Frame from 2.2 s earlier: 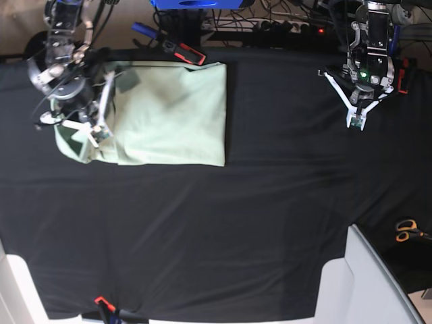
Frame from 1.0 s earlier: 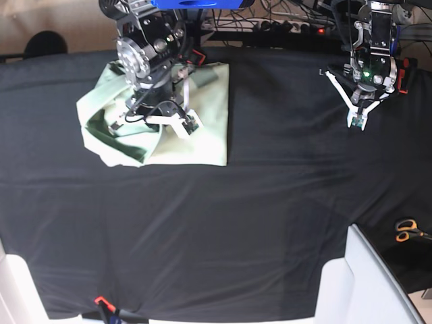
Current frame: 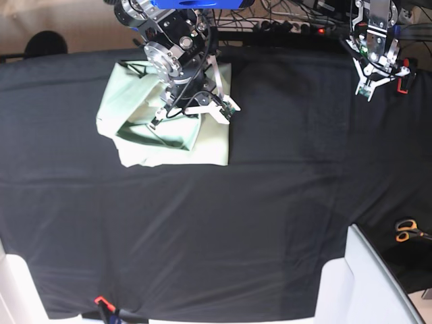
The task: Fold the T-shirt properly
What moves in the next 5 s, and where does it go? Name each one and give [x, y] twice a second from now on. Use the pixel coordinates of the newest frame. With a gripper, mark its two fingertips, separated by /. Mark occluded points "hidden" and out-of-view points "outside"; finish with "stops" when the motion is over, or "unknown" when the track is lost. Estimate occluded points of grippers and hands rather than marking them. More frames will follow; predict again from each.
light green collared T-shirt: [168, 113] [166, 115] [182, 118] [175, 116] [174, 116] [175, 116] stops
robot's left gripper: [378, 60]/[378, 60] [378, 61]/[378, 61] [377, 63]/[377, 63] [376, 63]/[376, 63] [376, 64]/[376, 64] [378, 66]/[377, 65] [362, 71]/[362, 71] [290, 93]/[272, 82] [257, 103]/[227, 88] [241, 100]/[212, 90] [218, 100]/[197, 94]
robot's right gripper: [195, 109]/[194, 111] [187, 132]/[185, 134] [204, 132]/[202, 134] [191, 116]/[189, 118] [197, 110]/[195, 112] [237, 111]/[198, 131] [204, 147]/[159, 160] [109, 150]/[69, 152] [111, 131]/[72, 134] [115, 118]/[77, 123] [114, 119]/[77, 123]

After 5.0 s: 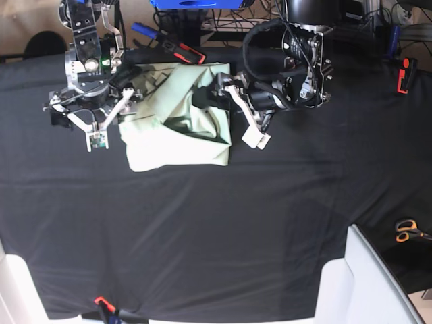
light green collared T-shirt: [178, 116] [188, 117] [197, 119] [201, 129] [205, 138] [207, 146] [205, 150] [209, 154] stops
robot's left gripper: [218, 100]/[197, 94] [214, 98]/[211, 97] [237, 122]/[235, 119] [246, 147]/[246, 143] [237, 167]/[239, 163] [220, 182]/[222, 179] [215, 191]/[216, 187] [225, 186]/[225, 182] [229, 212]/[233, 190] [229, 256]/[224, 228] [270, 207]/[265, 192]
robot's right gripper: [114, 119]/[77, 123] [113, 119]/[76, 123] [113, 120]/[75, 125] [114, 120]/[76, 124] [114, 127]/[76, 131] [114, 129]/[76, 132] [115, 126]/[78, 130] [115, 126]/[78, 131] [115, 126]/[78, 130] [115, 127]/[77, 131] [116, 132]/[77, 136]

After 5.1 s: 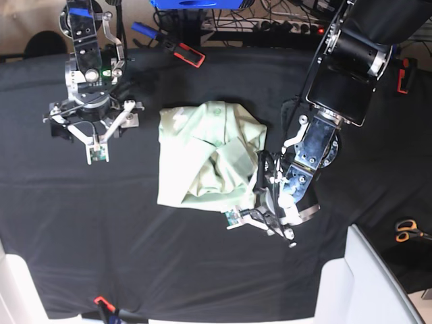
robot's left gripper: [272, 207]/[264, 187] [250, 187]/[242, 168] [254, 196]/[243, 179] [250, 208]/[239, 191] [253, 201]/[242, 185] [245, 180]/[242, 176] [246, 198]/[245, 197] [234, 205]/[233, 203] [231, 207]/[225, 195] [251, 238]/[238, 214] [300, 151]/[288, 140]
robot's right gripper: [116, 131]/[77, 135] [116, 125]/[78, 129] [116, 126]/[78, 130] [116, 126]/[78, 130] [116, 126]/[78, 130] [116, 126]/[78, 130] [116, 127]/[78, 131] [116, 127]/[78, 131] [116, 127]/[78, 131] [117, 125]/[78, 129] [117, 121]/[78, 125]

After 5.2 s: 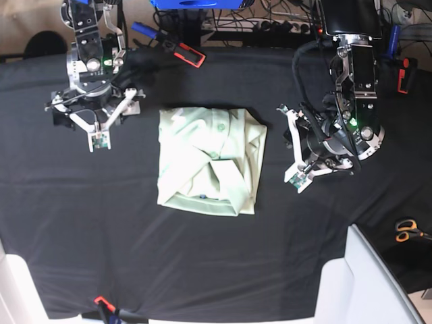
light green collared T-shirt: [211, 160] [211, 160] [211, 160] [211, 160] [211, 160] [217, 156] [228, 149] [232, 146] stops
robot's left gripper: [301, 148]/[287, 136] [275, 134]/[262, 123] [269, 136]/[257, 126] [247, 134]/[236, 123] [246, 129]/[245, 127] [262, 110]/[261, 109] [277, 105]/[276, 103] [315, 124]/[303, 112] [302, 181]/[288, 170] [364, 136]/[350, 127] [344, 115]/[340, 113]
robot's right gripper: [117, 119]/[79, 123] [117, 113]/[79, 117] [118, 113]/[80, 117] [119, 113]/[81, 117] [119, 114]/[81, 118] [119, 118]/[81, 122] [137, 119]/[98, 126] [139, 123]/[100, 129] [137, 131]/[96, 138] [139, 129]/[98, 135] [130, 132]/[98, 140]

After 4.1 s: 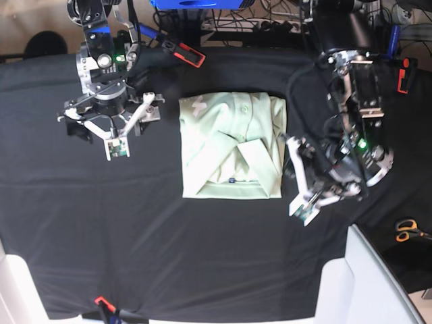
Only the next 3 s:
robot's left gripper: [308, 173]/[294, 163] [366, 126]/[352, 117] [342, 113]/[341, 112] [359, 57]/[358, 57] [321, 5]/[320, 5] outside outside
robot's right gripper: [137, 129]/[96, 136] [149, 129]/[108, 137] [108, 133]/[91, 137] [90, 101]/[90, 101] [59, 31]/[58, 31] outside outside

